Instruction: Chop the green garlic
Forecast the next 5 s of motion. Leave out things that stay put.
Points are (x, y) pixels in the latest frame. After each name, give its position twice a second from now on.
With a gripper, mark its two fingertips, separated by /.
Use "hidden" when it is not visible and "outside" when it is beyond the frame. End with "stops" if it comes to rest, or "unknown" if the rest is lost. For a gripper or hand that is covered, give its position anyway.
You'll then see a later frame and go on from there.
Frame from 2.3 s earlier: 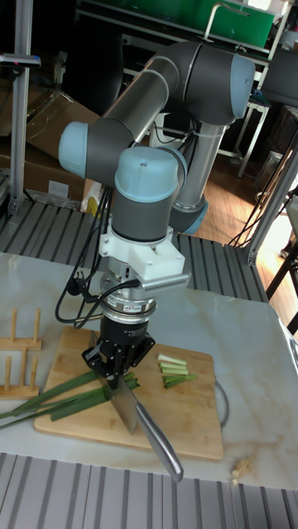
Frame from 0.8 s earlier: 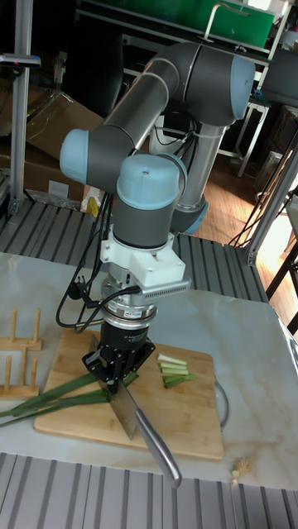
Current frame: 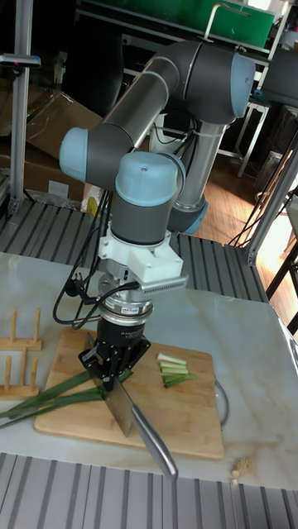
steel cleaver: (127, 406) (127, 405) (127, 404) (129, 405) (130, 406) (131, 407) (127, 400) (125, 397) stops
broad green garlic leaf: (65, 385) (64, 384) (65, 384) (66, 384) (67, 385) (68, 386) (66, 382) (65, 380) stops
short green garlic leaf: (93, 394) (93, 392) (93, 392) (95, 392) (97, 393) (98, 393) (95, 389) (93, 387) stops
black robot gripper: (108, 390)/(111, 388) (108, 389)/(111, 387) (108, 388)/(111, 386) (110, 389)/(113, 387) (111, 389)/(115, 387) (113, 390)/(116, 388) (109, 382)/(113, 380) (108, 379)/(111, 377) stops

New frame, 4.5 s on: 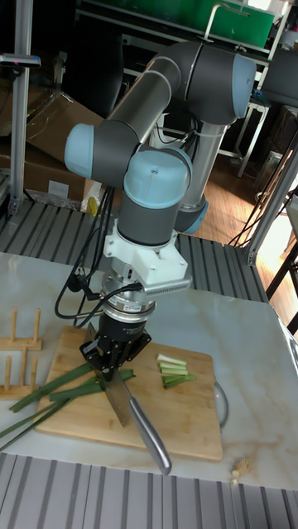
steel cleaver: (125, 398) (125, 397) (122, 390) (117, 380) (114, 378) (115, 379) (116, 381) (118, 382) (119, 384) stops
black robot gripper: (108, 381)/(111, 379) (107, 379)/(111, 377) (104, 373)/(108, 371) (99, 364)/(103, 362) (97, 362)/(100, 361) (97, 364)/(100, 362) (98, 366)/(101, 364) (99, 368)/(102, 366) (101, 370)/(104, 368) stops

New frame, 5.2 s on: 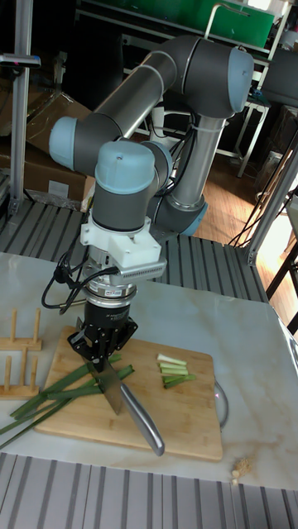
steel cleaver: (117, 385) (117, 385) (116, 387) (116, 389) (115, 391) (115, 393) (116, 394) (116, 396) (120, 392) (123, 388) (127, 384)
broad green garlic leaf: (64, 382) (64, 382) (63, 384) (61, 386) (59, 388) (59, 390) (59, 391) (59, 393) (64, 388) (68, 383) (73, 377)
short green garlic leaf: (92, 388) (92, 388) (91, 390) (90, 392) (89, 395) (89, 396) (89, 398) (89, 399) (93, 396) (98, 393) (102, 390)
long forked green garlic stalk: (60, 403) (60, 403) (59, 406) (58, 408) (57, 411) (57, 413) (58, 414) (58, 416) (56, 415) (54, 414) (53, 413)
black robot gripper: (98, 371)/(101, 370) (98, 371)/(101, 370) (98, 373)/(101, 371) (97, 375)/(100, 373) (96, 377)/(99, 375) (96, 378)/(99, 376) (97, 380)/(100, 378) (97, 382)/(101, 380) (101, 377)/(104, 376) (104, 373)/(108, 371) (108, 369)/(111, 367)

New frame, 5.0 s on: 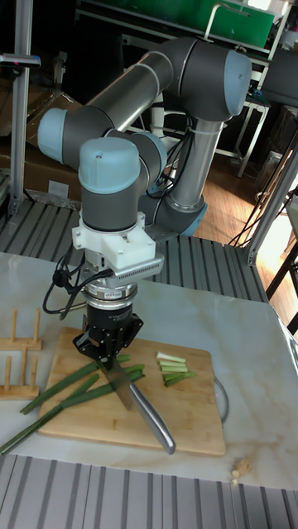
steel cleaver: (127, 384) (127, 386) (128, 389) (126, 388) (123, 386) (120, 384) (117, 380) (116, 379) (116, 381) (116, 382) (116, 384)
broad green garlic leaf: (73, 377) (73, 378) (73, 379) (71, 380) (68, 381) (65, 381) (65, 380) (64, 380) (63, 381) stops
short green garlic leaf: (102, 390) (105, 387) (108, 385) (106, 384) (101, 383) (97, 383) (93, 382) stops
long forked green garlic stalk: (53, 413) (53, 413) (53, 413) (52, 413) (52, 414) (51, 415) (51, 415) (51, 416) (51, 417) stops
black robot gripper: (108, 369)/(111, 367) (109, 371)/(112, 369) (109, 373)/(113, 371) (107, 373)/(110, 371) (104, 371)/(107, 369) (101, 370)/(104, 368) (98, 366)/(101, 364) (96, 365)/(100, 364) (96, 367)/(99, 365) (96, 368)/(99, 367) (96, 370)/(99, 368)

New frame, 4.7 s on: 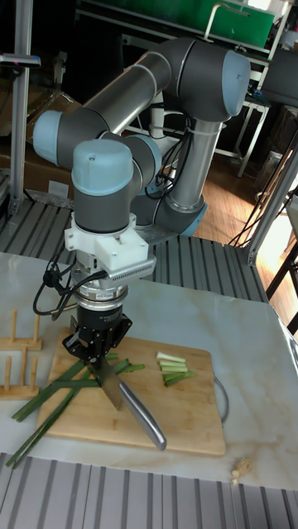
steel cleaver: (116, 383) (116, 384) (117, 385) (119, 386) (121, 387) (123, 387) (124, 388) (125, 388) (128, 391) (132, 394) (130, 396)
broad green garlic leaf: (61, 382) (61, 382) (61, 382) (62, 381) (63, 380) (64, 380) stops
short green garlic leaf: (92, 381) (92, 382) (92, 382) (93, 384) (95, 386) (96, 388) (96, 389) (96, 389) (97, 389) (100, 389) (100, 389)
black robot gripper: (96, 369)/(99, 367) (96, 370)/(100, 368) (97, 371)/(100, 369) (99, 372)/(102, 370) (101, 373)/(105, 371) (103, 374)/(106, 372) (104, 374)/(107, 372) (105, 374)/(108, 372) (107, 376)/(110, 374) (111, 380)/(115, 378) (110, 382)/(113, 380)

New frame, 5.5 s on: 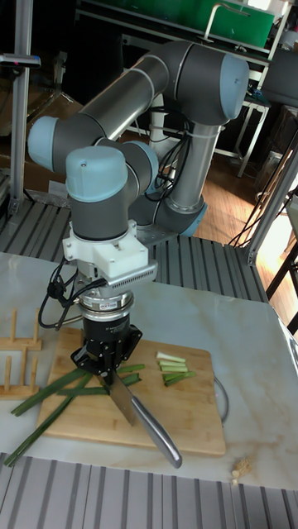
steel cleaver: (129, 399) (127, 397) (126, 396) (123, 393) (120, 391) (119, 390) (120, 391) (121, 392) (123, 393) (124, 392) (126, 391)
broad green garlic leaf: (64, 381) (65, 381) (65, 380) (65, 379) (65, 378) (65, 378) (63, 379) (62, 380) (63, 380) (66, 378) (69, 376)
short green garlic leaf: (100, 389) (100, 386) (99, 384) (96, 380) (93, 377) (91, 376) (91, 380) (91, 385) (92, 385) (95, 384) (97, 382)
black robot gripper: (108, 384)/(111, 383) (107, 382)/(110, 381) (106, 380)/(109, 378) (104, 377)/(107, 375) (101, 374)/(105, 372) (100, 373)/(104, 371) (101, 375)/(104, 373) (102, 377)/(105, 375) (103, 377)/(106, 375) (106, 375)/(109, 373) (109, 374)/(112, 372)

